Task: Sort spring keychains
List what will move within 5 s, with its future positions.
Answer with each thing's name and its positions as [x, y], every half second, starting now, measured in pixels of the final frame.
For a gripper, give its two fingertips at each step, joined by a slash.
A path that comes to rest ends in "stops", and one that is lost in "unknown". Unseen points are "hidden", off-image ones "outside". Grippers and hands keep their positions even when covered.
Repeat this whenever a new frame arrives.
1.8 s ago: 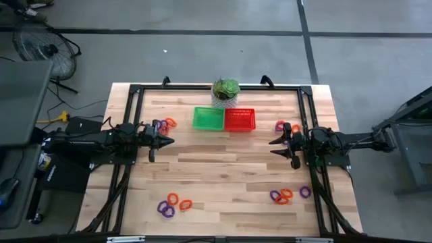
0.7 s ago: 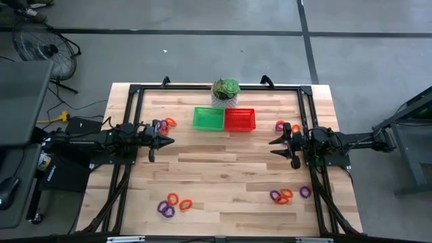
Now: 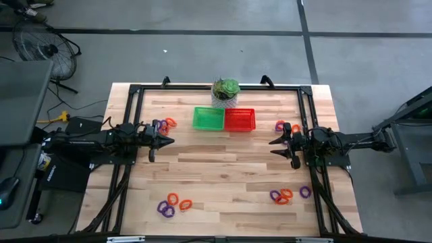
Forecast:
robot's left gripper: [174, 142]/[174, 142] [174, 142]/[174, 142] [174, 142]/[174, 142] [174, 142]/[174, 142] [173, 134]/[173, 134] [167, 120]/[167, 120] [164, 125]/[168, 129] [157, 126]/[163, 130] [158, 129]/[163, 132] stops

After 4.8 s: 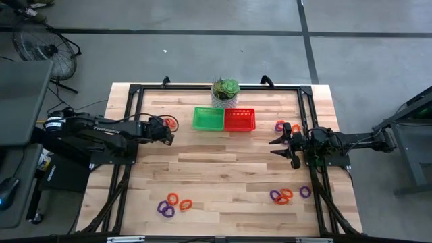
orange spring keychain: hidden hidden hidden [167, 126] [180, 130] [194, 127] [204, 117] stops
robot's left gripper: [159, 129]/[165, 132] [161, 132]/[164, 133] [163, 134]/[163, 135] [165, 128]/[165, 128] [177, 130]/[177, 130] [192, 124]/[192, 124] [201, 114]/[201, 115] [202, 115]/[203, 117] [200, 113]/[201, 119] [181, 113]/[185, 118] [171, 121]/[174, 126]

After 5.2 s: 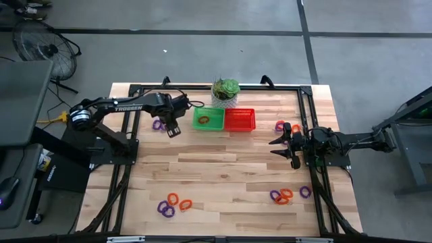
orange spring keychain: hidden [172, 123] [172, 123] [172, 123] [172, 123] [172, 123] [172, 121] [176, 117] [187, 113] [201, 109] [206, 113]
robot's left gripper: [170, 119]/[172, 124] [171, 114]/[170, 119] [175, 115]/[172, 120] [174, 114]/[171, 119] [175, 115]/[171, 120] [174, 118]/[171, 121] [172, 119]/[172, 119] [174, 113]/[174, 113] [189, 111]/[189, 111] [201, 107]/[201, 107] [205, 114]/[205, 115]

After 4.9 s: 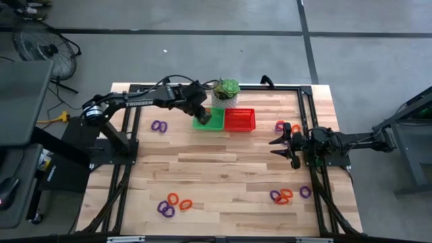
orange spring keychain: [206, 112] [206, 117] stops
robot's left gripper: [205, 113]/[205, 113] [204, 115]/[205, 116] [201, 113]/[205, 116] [196, 113]/[196, 114] [181, 118]/[181, 118] [164, 124]/[164, 124] [158, 121]/[164, 123] [159, 119]/[165, 123] stops

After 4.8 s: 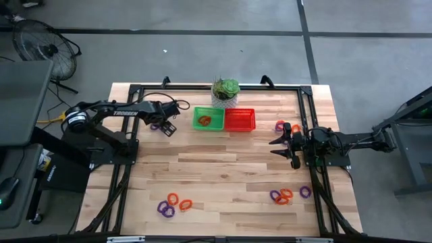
purple spring keychain: [163, 127] [163, 127] [163, 127] hidden hidden hidden hidden hidden [228, 113] [235, 115] [239, 116]
robot's left gripper: [159, 120]/[165, 125] [161, 120]/[167, 125] [162, 123]/[167, 129] [165, 127]/[167, 129] [167, 127]/[167, 127] [172, 122]/[172, 122] [188, 120]/[188, 120] [207, 114]/[207, 114] [228, 109]/[228, 109] [236, 111]/[236, 111] [236, 110]/[236, 110]

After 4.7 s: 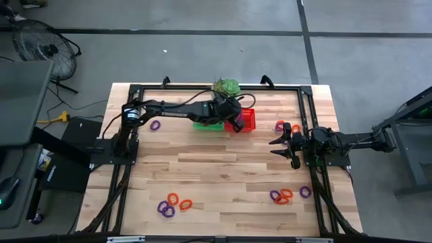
robot's left gripper: [236, 111]/[236, 111] [235, 110]/[236, 111] [234, 108]/[237, 112] [224, 107]/[227, 112] [198, 113]/[202, 117] [171, 121]/[175, 125] [156, 128]/[160, 131] [154, 125]/[159, 128] [156, 126]/[160, 130] [157, 129]/[161, 132] [159, 131]/[160, 131]

